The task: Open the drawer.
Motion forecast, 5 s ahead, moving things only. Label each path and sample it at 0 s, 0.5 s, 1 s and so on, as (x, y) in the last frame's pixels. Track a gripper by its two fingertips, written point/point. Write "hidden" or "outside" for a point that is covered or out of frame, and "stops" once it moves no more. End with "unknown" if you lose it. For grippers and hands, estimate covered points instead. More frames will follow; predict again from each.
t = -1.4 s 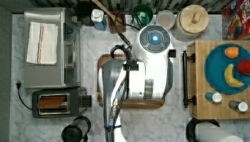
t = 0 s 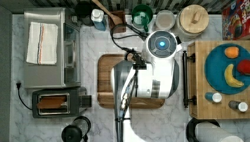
wooden drawer with black handle: (215, 80) (215, 80) (215, 80) (215, 80) (215, 80) (215, 80) (215, 80) (215, 80) (215, 80) (207, 80) (199, 80)
gripper: (161, 63)/(142, 58) (179, 67)/(160, 65) (196, 68)/(177, 66) (201, 67)/(182, 65) (199, 60)/(181, 59) (189, 69)/(173, 68) (189, 78)/(173, 77) (189, 78)/(173, 75) (189, 77)/(173, 75) (186, 75)/(171, 74) (172, 73)/(156, 72)

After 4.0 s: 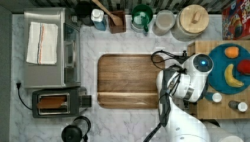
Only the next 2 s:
wooden drawer with black handle: (215, 80) (207, 80) (199, 80) (192, 80) (184, 80)
gripper: (189, 77)/(173, 75) (186, 75)/(171, 74) (172, 73)/(156, 72) (152, 70)/(136, 71) (149, 70)/(133, 71)

